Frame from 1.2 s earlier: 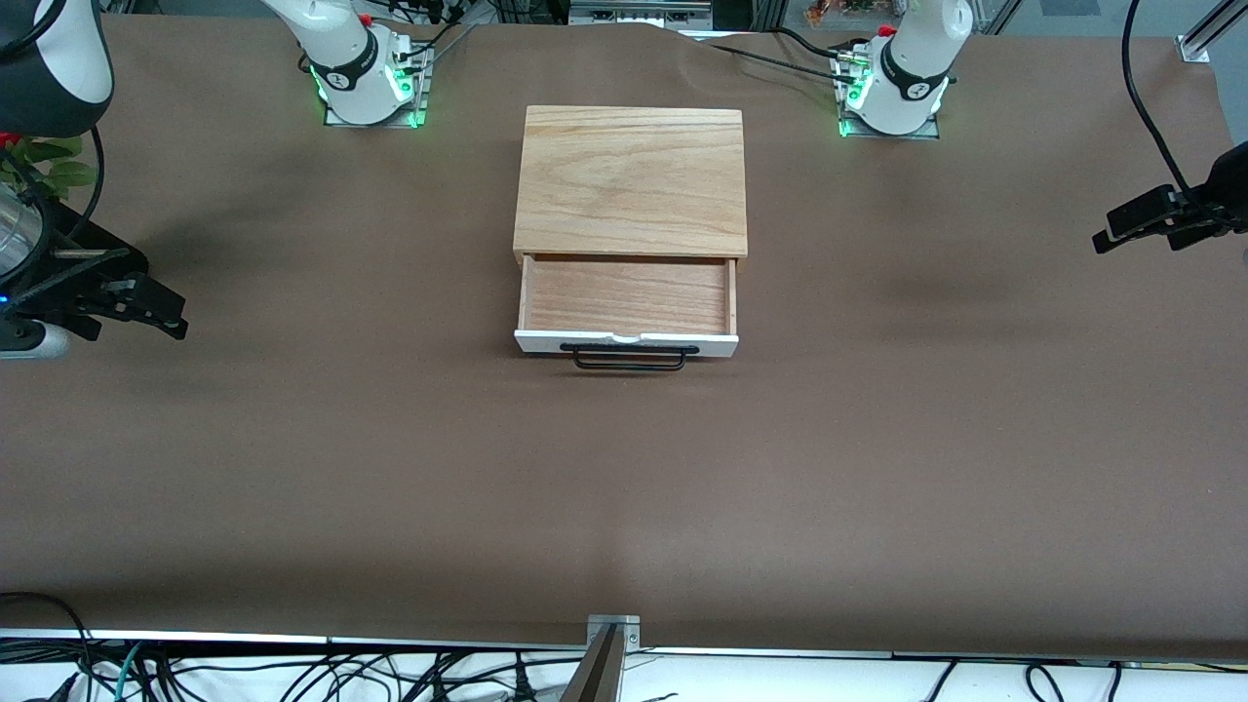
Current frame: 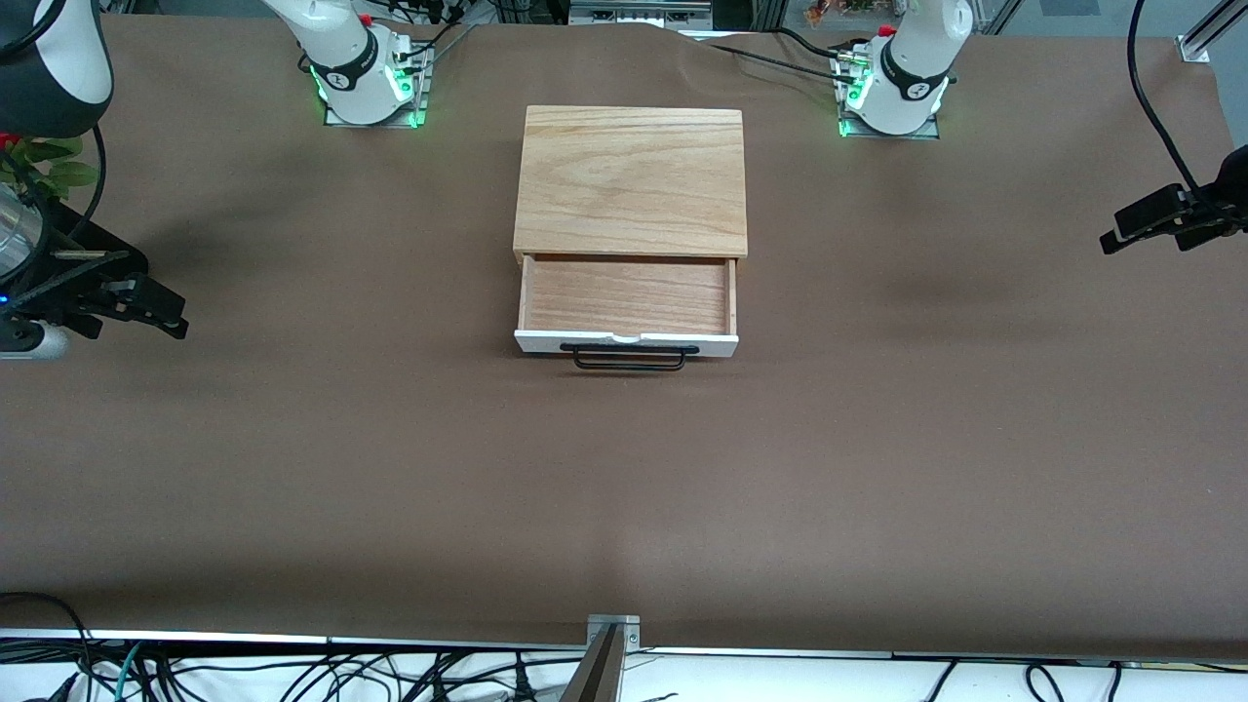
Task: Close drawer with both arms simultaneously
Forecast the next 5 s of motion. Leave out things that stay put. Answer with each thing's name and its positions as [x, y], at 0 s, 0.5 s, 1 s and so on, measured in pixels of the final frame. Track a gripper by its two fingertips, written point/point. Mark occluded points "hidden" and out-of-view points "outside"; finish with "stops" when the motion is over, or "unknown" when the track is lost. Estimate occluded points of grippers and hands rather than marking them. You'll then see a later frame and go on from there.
robot's left gripper: [1105, 246]/[1175, 242] [1105, 246]/[1175, 242] [1104, 247]/[1174, 243] [1104, 247]/[1174, 243] [1103, 247]/[1173, 243] [1102, 247]/[1172, 244] [1101, 258]/[1172, 255] [1039, 289]/[1107, 291] [915, 273]/[979, 291] [772, 319]/[829, 331] [708, 371]/[757, 374]
robot's right gripper: [102, 332]/[181, 333] [102, 332]/[181, 333] [102, 332]/[181, 333] [105, 334]/[183, 335] [108, 334]/[186, 335] [171, 349]/[243, 346] [302, 379]/[364, 369] [425, 408]/[481, 393] [477, 400]/[529, 384] [505, 389]/[556, 372] [523, 375]/[573, 356]

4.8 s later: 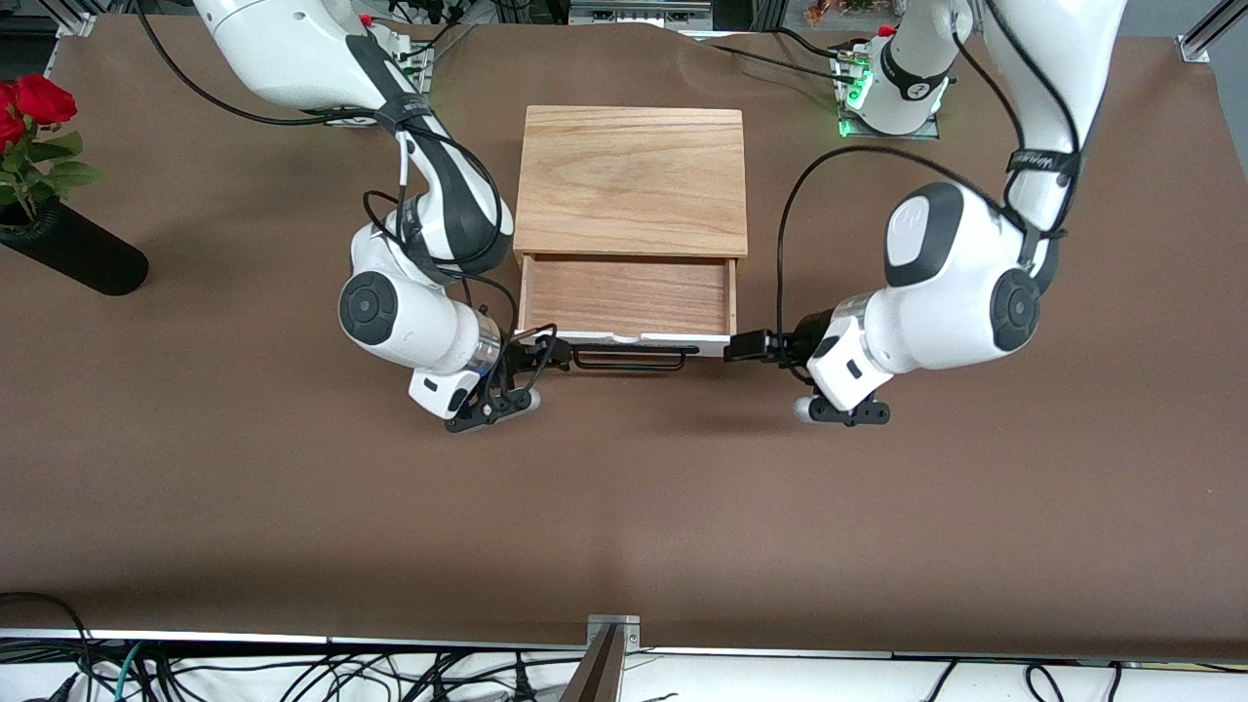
white-fronted wooden drawer with black handle: [628, 308] [628, 306] [628, 302] [629, 279] [629, 255] [630, 232] stops
robot's left gripper: [726, 353]/[776, 359] [690, 366]/[738, 368] [676, 353]/[724, 355] [676, 325]/[724, 328] [655, 290]/[704, 294] [650, 268]/[699, 274] [674, 280]/[726, 285] [828, 318]/[878, 314] [983, 239]/[1051, 233] [1021, 233]/[1097, 222] [1035, 220]/[1112, 212]
robot's right gripper: [514, 383]/[565, 366] [521, 369]/[572, 350] [522, 362]/[572, 343] [535, 338]/[583, 317] [529, 307]/[577, 286] [525, 295]/[571, 274] [509, 317]/[557, 297] [409, 388]/[465, 374] [301, 418]/[365, 413] [147, 382]/[224, 381] [98, 324]/[181, 324]

